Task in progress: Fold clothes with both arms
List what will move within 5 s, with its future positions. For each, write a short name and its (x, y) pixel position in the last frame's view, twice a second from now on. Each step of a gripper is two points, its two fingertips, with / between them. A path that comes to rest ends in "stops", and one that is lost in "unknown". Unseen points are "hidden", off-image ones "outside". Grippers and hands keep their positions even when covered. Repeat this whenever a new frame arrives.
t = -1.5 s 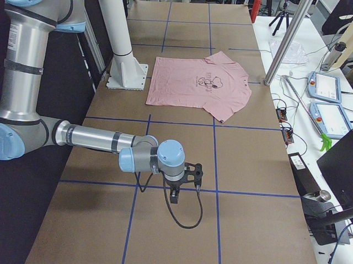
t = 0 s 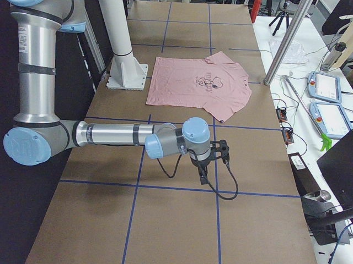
robot's left gripper: outside outside outside/(223, 3) (228, 7)/(221, 11) stops
robot's right gripper: (202, 162)/(204, 181) (222, 149)/(227, 168) (231, 128)/(236, 144) (232, 112)/(235, 126) (225, 112)/(225, 122) (223, 115)/(222, 123) (224, 117)/(224, 124) (224, 118)/(223, 125) (224, 120)/(224, 121) (224, 110)/(224, 110) (224, 91)/(224, 91)

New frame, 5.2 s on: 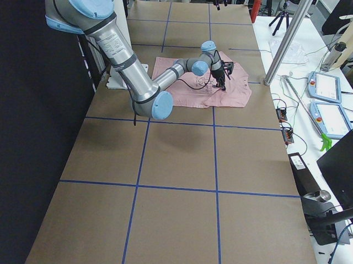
robot's left gripper: (226, 8)/(219, 11) (225, 8)/(219, 11) (225, 12)/(219, 15) (223, 29)/(220, 31) (220, 44)/(219, 47) (221, 50)/(221, 53) (222, 52)/(222, 54) (222, 53)/(222, 53) (224, 53)/(224, 53) (223, 59)/(223, 59) (224, 63)/(224, 64)
robot's right gripper: (224, 90)/(224, 90) (225, 90)/(224, 93) (228, 84)/(227, 93) (223, 93)/(225, 105) (217, 104)/(220, 117) stops

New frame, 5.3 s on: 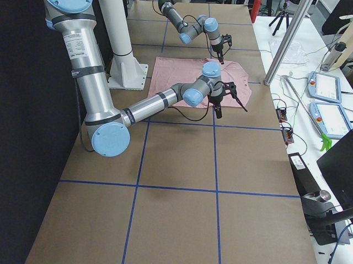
robot's left gripper: (222, 61)/(223, 64) (213, 50)/(212, 56) (197, 44)/(195, 49) (179, 47)/(177, 51) (165, 55)/(164, 58) (162, 55)/(162, 59) (161, 57)/(160, 60) (159, 58)/(159, 60) stops
robot's right gripper: (216, 105)/(219, 117) (209, 95)/(210, 107) (182, 86)/(180, 98) (164, 86)/(160, 97) (161, 87)/(157, 98) (161, 87)/(157, 98) (161, 88)/(157, 98) (160, 88)/(157, 99) (160, 88)/(156, 99) (160, 89)/(156, 99) (158, 90)/(154, 100)

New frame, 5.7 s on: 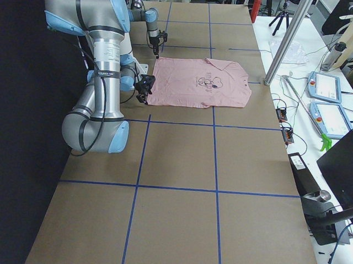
pink T-shirt: (199, 84) (199, 84) (199, 84) (199, 84) (199, 84) (199, 83) (194, 80) (190, 77) (187, 75) (190, 77) (194, 78)
robot's left gripper: (158, 59)/(158, 59) (158, 60)/(158, 60) (158, 60)/(158, 60) (158, 60)/(158, 60) (158, 60)/(158, 60) (158, 60)/(158, 60) (158, 59)/(158, 60) (157, 51)/(157, 51) (150, 30)/(150, 30) (158, 35)/(158, 35) (179, 40)/(179, 40)
robot's right gripper: (151, 95)/(147, 104) (148, 100)/(144, 108) (147, 102)/(144, 107) (148, 101)/(145, 107) (148, 102)/(145, 107) (147, 104)/(146, 105) (148, 104)/(148, 104) (148, 96)/(148, 96) (143, 72)/(143, 72) (150, 67)/(150, 67) (175, 74)/(175, 74)

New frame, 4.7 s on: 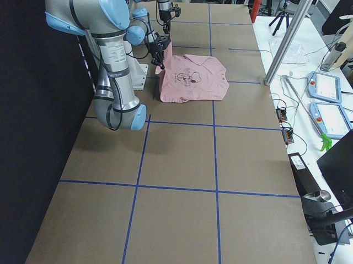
pink T-shirt: (192, 78) (195, 78) (199, 78) (201, 79) (201, 78) (201, 78) (201, 78) (201, 78) (201, 78) (201, 78) (207, 75)
robot's left gripper: (168, 39)/(168, 40) (189, 36)/(189, 36) (202, 39)/(202, 40) (216, 47)/(216, 48) (221, 48)/(220, 51) (213, 40)/(210, 46) (196, 45)/(193, 50) (186, 53)/(184, 57) (183, 56)/(182, 59) (182, 57)/(182, 57) (193, 51)/(193, 51)
robot's right gripper: (162, 69)/(162, 69) (184, 77)/(184, 77) (200, 83)/(200, 83) (215, 96)/(215, 96) (222, 99)/(220, 104) (218, 93)/(215, 102) (216, 92)/(213, 102) stops

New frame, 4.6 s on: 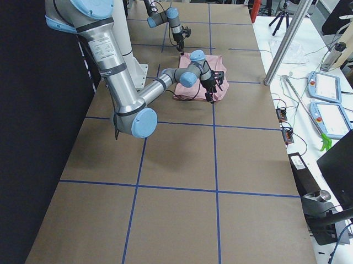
pink T-shirt: (201, 78) (208, 74) (216, 70) (221, 66) (223, 66) stops
robot's left gripper: (183, 56)/(183, 56) (198, 49)/(198, 50) (220, 49)/(220, 49) (236, 45)/(236, 45) (239, 40)/(238, 44) (239, 35)/(235, 43) stops
robot's right gripper: (215, 93)/(213, 103) (215, 93)/(212, 103) (214, 94)/(211, 104) (213, 94)/(211, 103) (213, 88)/(210, 98) (213, 80)/(209, 87) (212, 79)/(210, 84) (210, 81)/(209, 85) stops

